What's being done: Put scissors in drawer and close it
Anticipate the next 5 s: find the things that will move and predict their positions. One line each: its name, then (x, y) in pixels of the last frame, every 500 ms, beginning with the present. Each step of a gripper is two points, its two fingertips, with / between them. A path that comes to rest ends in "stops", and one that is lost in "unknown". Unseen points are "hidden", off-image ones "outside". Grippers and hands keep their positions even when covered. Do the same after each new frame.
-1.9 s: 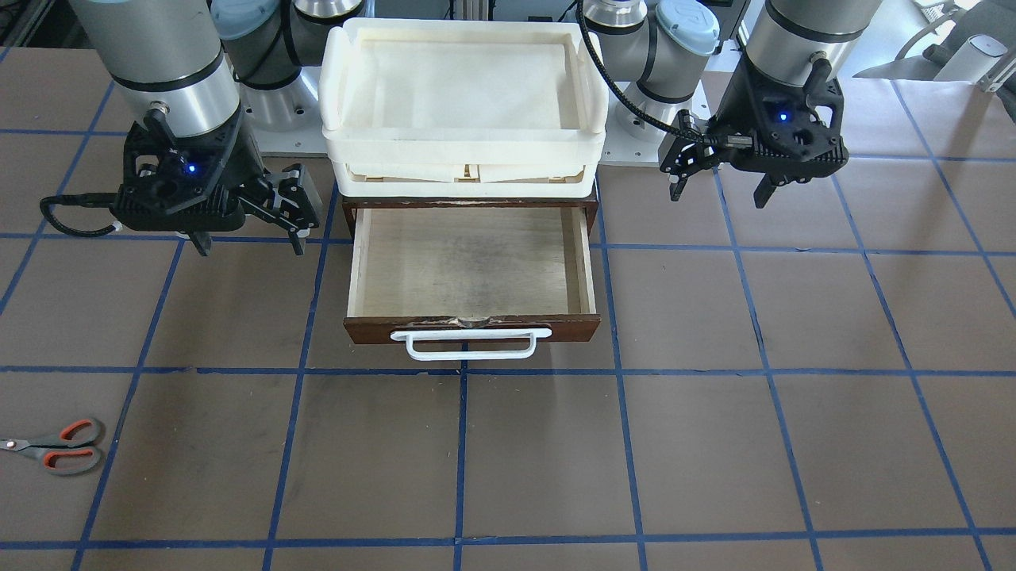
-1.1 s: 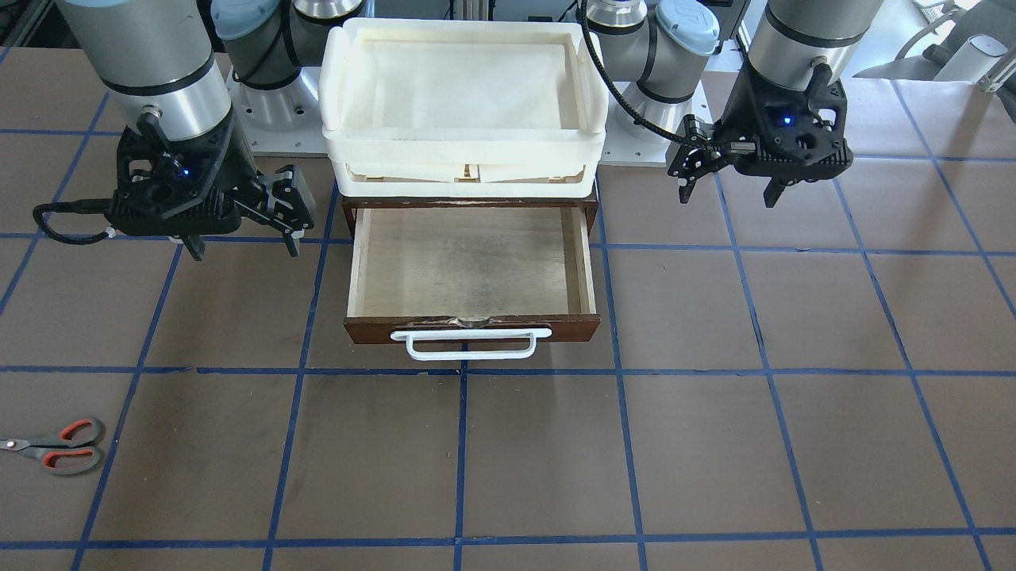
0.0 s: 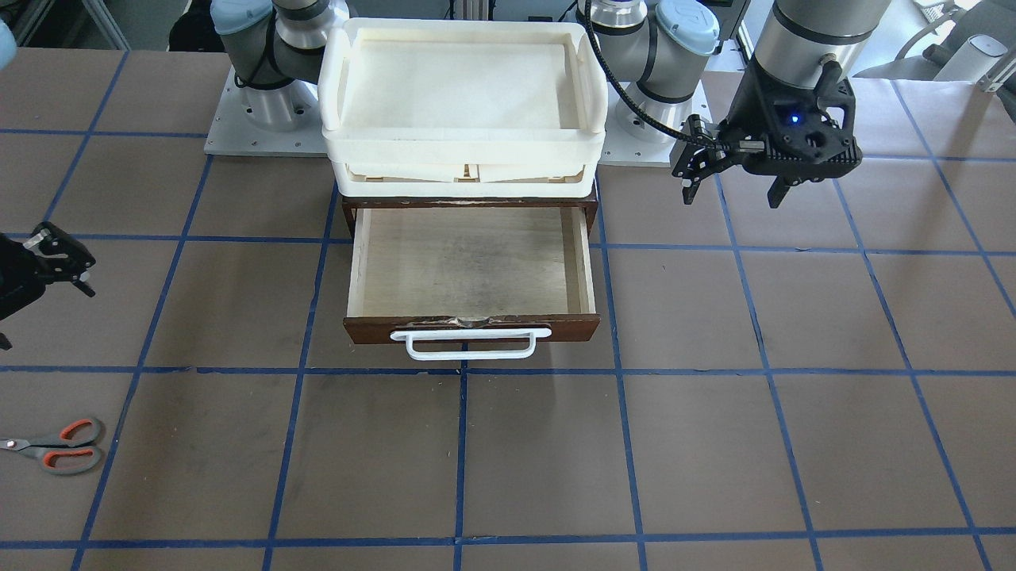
grey and orange scissors: (32, 447) (32, 447) (32, 447) (32, 447) (32, 447) (32, 446) (33, 443) (35, 440) (9, 423) (1, 349) (92, 289)
robot's right gripper: (133, 290)/(68, 334) (73, 340)/(33, 397) (82, 379)/(59, 436) (100, 387)/(81, 442) (103, 390)/(89, 441) (102, 392)/(89, 440) (101, 398)/(90, 436) (98, 408)/(92, 428) (70, 403)/(64, 422) (33, 342)/(25, 364) (95, 269)/(86, 292)

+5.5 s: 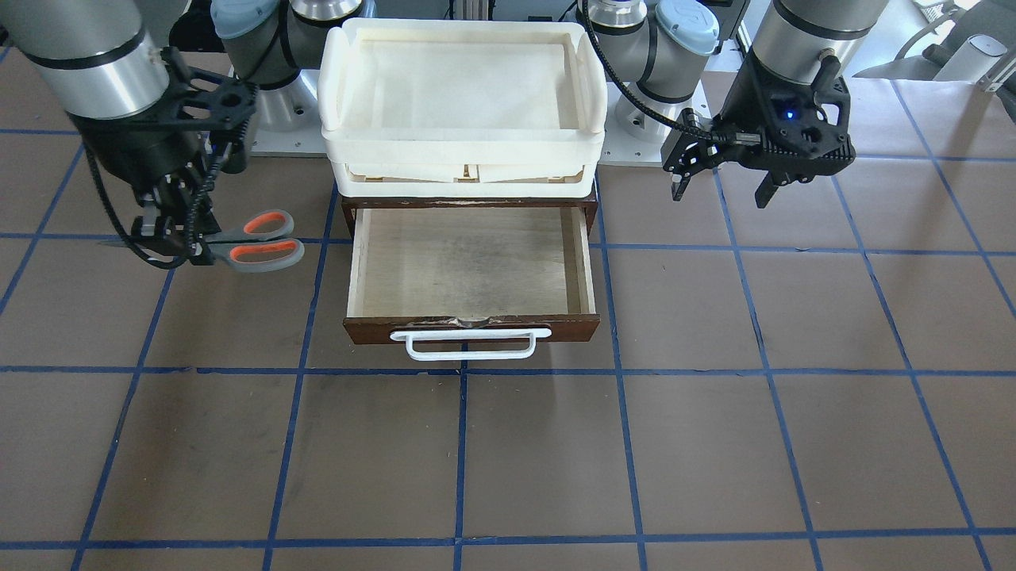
grey and orange scissors: (218, 243) (343, 246) (430, 252) (448, 264) (465, 276) (477, 288) (478, 297) stops
robot's left gripper: (760, 195)/(682, 191) (760, 196)/(682, 191) (760, 196)/(682, 191) (759, 196)/(682, 191) (760, 195)/(682, 191) (761, 195)/(683, 191) (764, 196)/(686, 192) (771, 198)/(693, 195) (781, 211)/(702, 212) (731, 257)/(653, 263) (664, 304)/(590, 312)
robot's right gripper: (242, 242)/(237, 265) (366, 229)/(365, 251) (460, 244)/(462, 263) (481, 258)/(483, 278) (482, 261)/(484, 281) (481, 257)/(484, 284) (473, 237)/(478, 293) (406, 224)/(390, 283) (317, 188)/(265, 241) (276, 183)/(199, 217) (281, 191)/(199, 199)

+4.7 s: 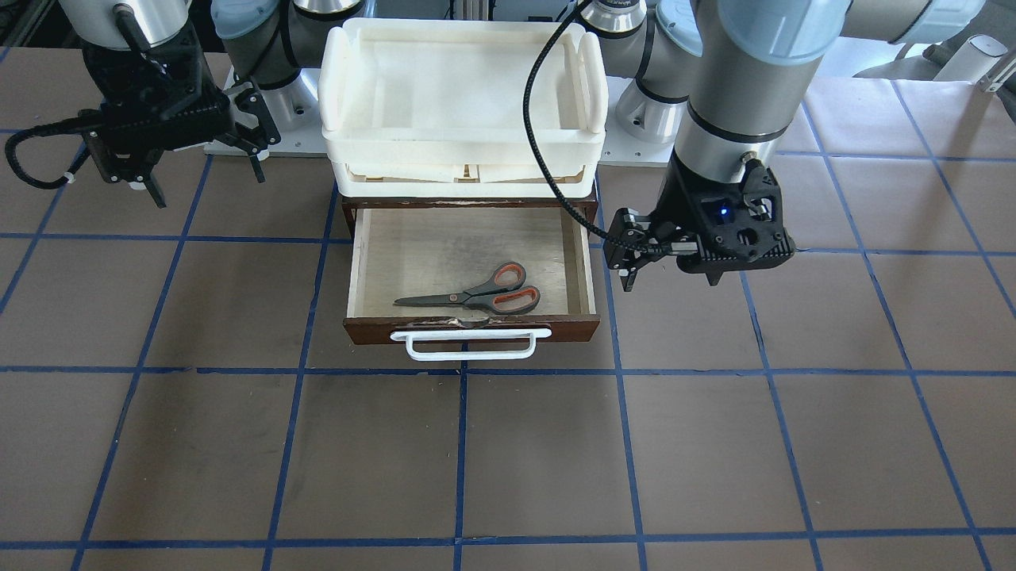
grey and orange scissors: (478, 297) (478, 297) (478, 297) (478, 297) (478, 297) (478, 297) (478, 294) (478, 285) (478, 278) stops
robot's left gripper: (711, 271)/(634, 278) (648, 320)/(575, 328) (599, 363)/(532, 372) (574, 371)/(512, 383) (565, 357)/(505, 373) (565, 343)/(506, 360) (564, 330)/(505, 347) (567, 317)/(508, 334) (569, 314)/(510, 332) (565, 321)/(506, 338) (565, 303)/(506, 321)
robot's right gripper: (276, 186)/(196, 212) (283, 193)/(202, 197) stops

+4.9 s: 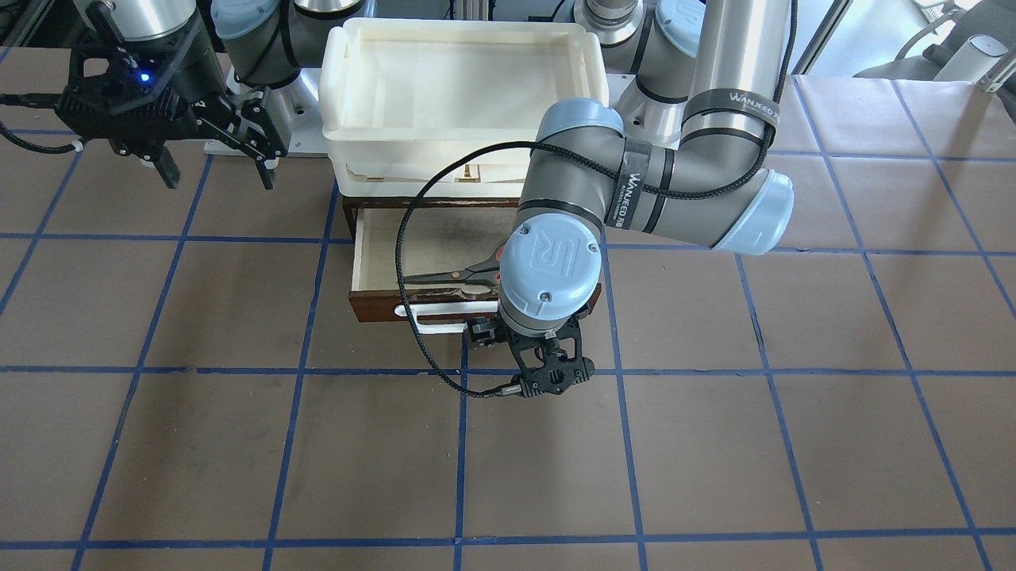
grey and orange scissors: (478, 274) (478, 260) (477, 247) hidden hidden hidden hidden hidden hidden hidden hidden
wooden drawer with white handle: (472, 260) (472, 250) (470, 241) (470, 235) (470, 229) (470, 225) stops
robot's left gripper: (564, 306)/(505, 324) (566, 289)/(507, 307) (561, 276)/(503, 292) (564, 262)/(506, 278) (563, 246)/(506, 261) (562, 234)/(506, 249) (563, 227)/(507, 242) (561, 221)/(505, 236) (569, 246)/(510, 261) (603, 286)/(536, 290) (704, 303)/(627, 301)

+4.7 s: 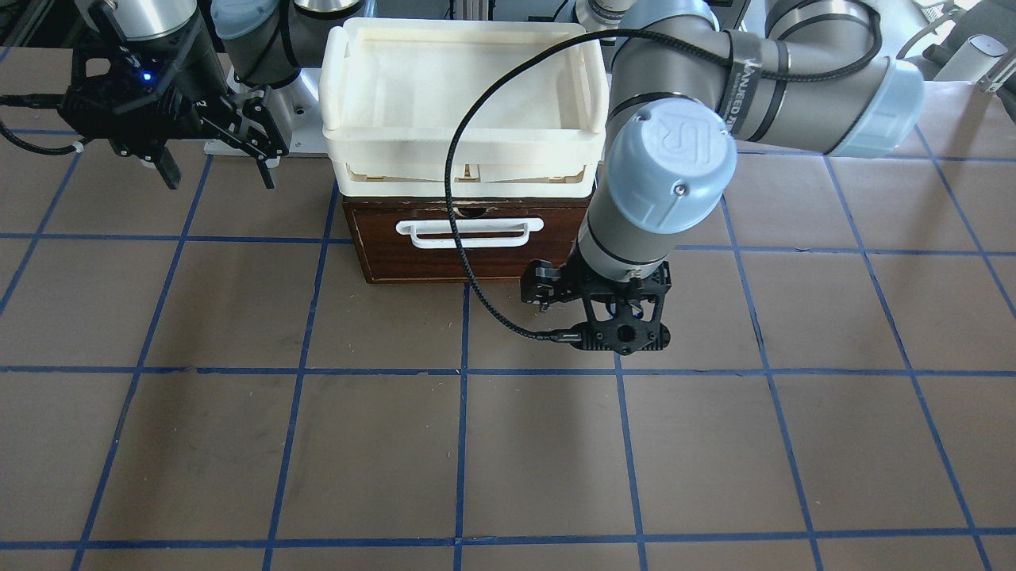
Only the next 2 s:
robot's left gripper: (627, 294)/(557, 296) (739, 299)/(659, 297) (788, 269)/(705, 271) (775, 239)/(694, 241) (768, 234)/(689, 234)

